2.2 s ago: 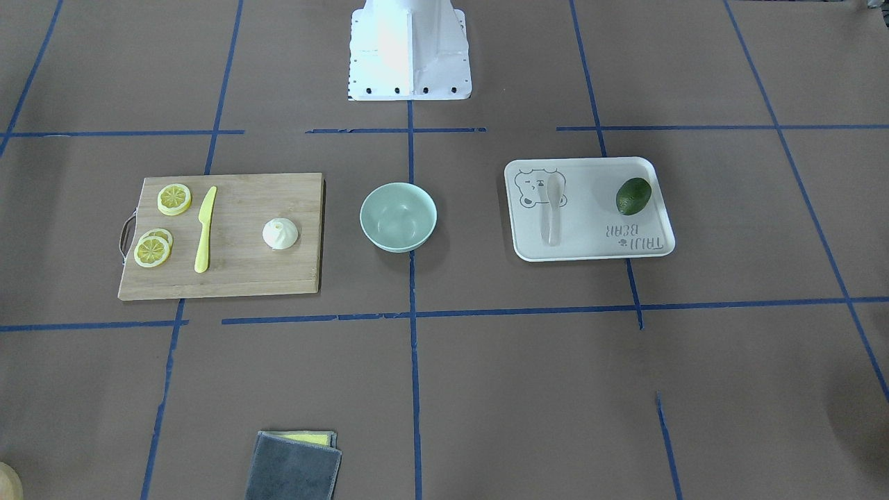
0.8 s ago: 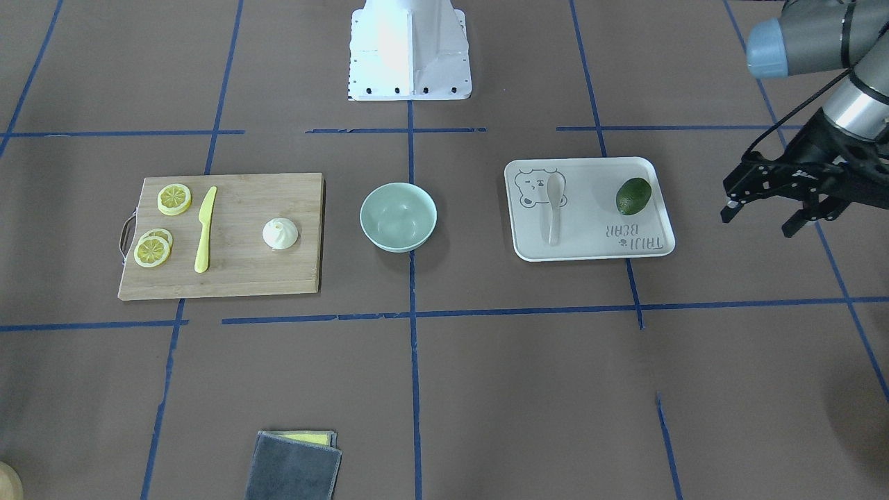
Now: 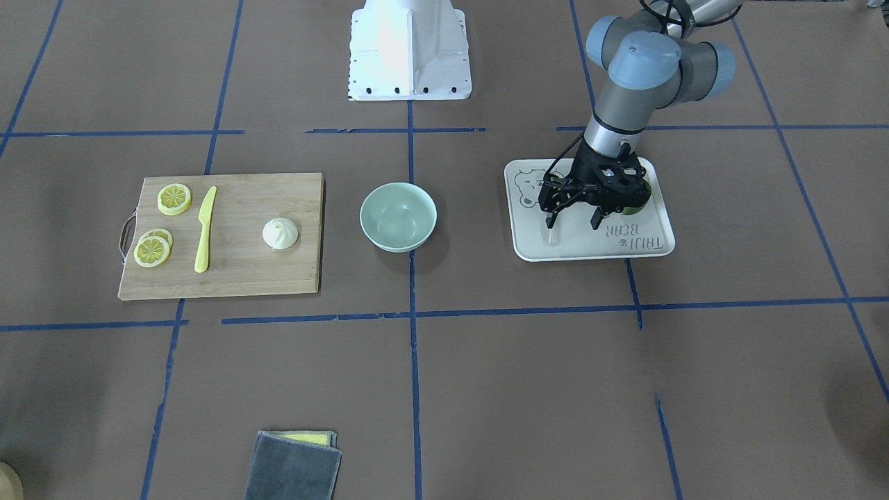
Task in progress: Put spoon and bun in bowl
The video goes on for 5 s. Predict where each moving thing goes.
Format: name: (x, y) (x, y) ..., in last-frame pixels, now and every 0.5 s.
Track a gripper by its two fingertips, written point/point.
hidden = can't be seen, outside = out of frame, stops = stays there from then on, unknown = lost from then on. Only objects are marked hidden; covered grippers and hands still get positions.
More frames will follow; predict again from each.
white spoon: (553, 207) (553, 207) (553, 207) (553, 207) (548, 203) (540, 198) (525, 194) (476, 202) (441, 211) (420, 223) (413, 227)
robot's left gripper: (593, 227)/(552, 226) (568, 226)/(536, 226) (567, 227)/(541, 228) (560, 227)/(545, 227) (560, 226)/(546, 226) (556, 221)/(547, 221) (528, 210)/(519, 210) (479, 214)/(470, 214) (444, 236)/(435, 237) (425, 241)/(416, 242) (419, 237)/(411, 238)
robot's right gripper: outside outside (13, 211)/outside (42, 207)/outside (57, 207)/outside (102, 212)/(45, 217) (183, 221)/(126, 224) (258, 229)/(205, 231) (283, 226)/(232, 228) (292, 227)/(242, 229) (304, 238)/(254, 239)

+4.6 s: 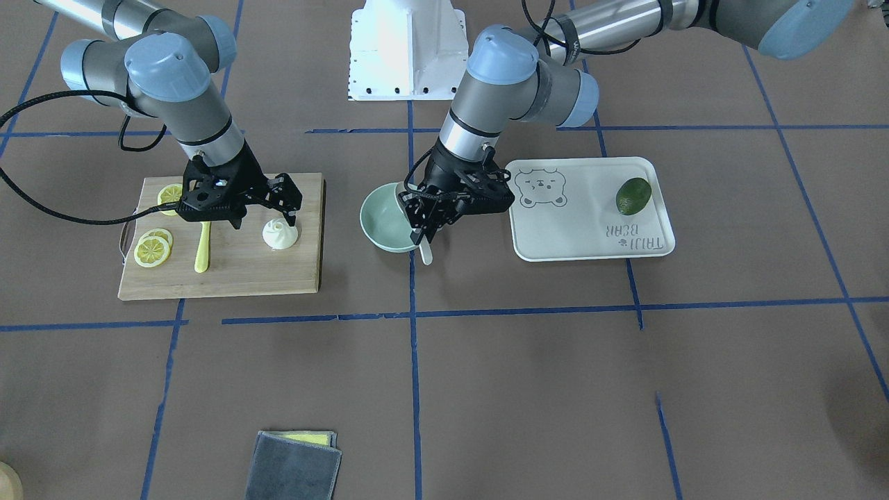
white round bun: (281, 233) (281, 233) (281, 233) (281, 233) (293, 231) (327, 226) (355, 221) (365, 218) (375, 214) (385, 210) (385, 210)
robot's left gripper: (423, 240)/(414, 241) (419, 237)/(410, 238) (423, 234)/(403, 235) (444, 236)/(399, 240) (491, 252)/(443, 256) (601, 268)/(551, 270) (726, 275)/(670, 272) (811, 274)/(749, 268) (841, 280)/(777, 273) outside/(846, 263) outside
robot's right gripper: (295, 229)/(245, 231) (303, 239)/(254, 240) (303, 242)/(254, 242) (300, 242)/(261, 243) (290, 240)/(279, 241) (296, 229)/(290, 230) (365, 227)/(360, 228) (401, 222)/(396, 223) (421, 211)/(377, 217) (373, 208)/(317, 213) (242, 235)/(177, 245)

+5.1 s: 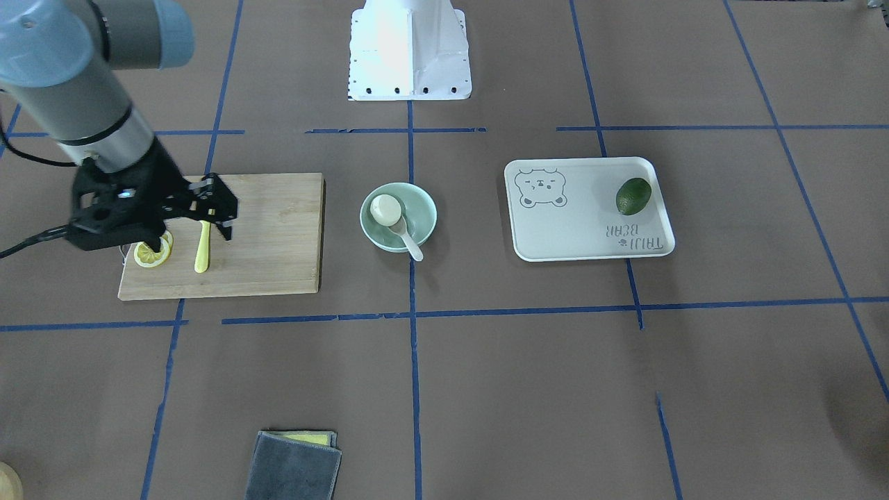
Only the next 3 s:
robot's right gripper: (192, 241)/(125, 253) (22, 246)/outside outside outside outside outside outside

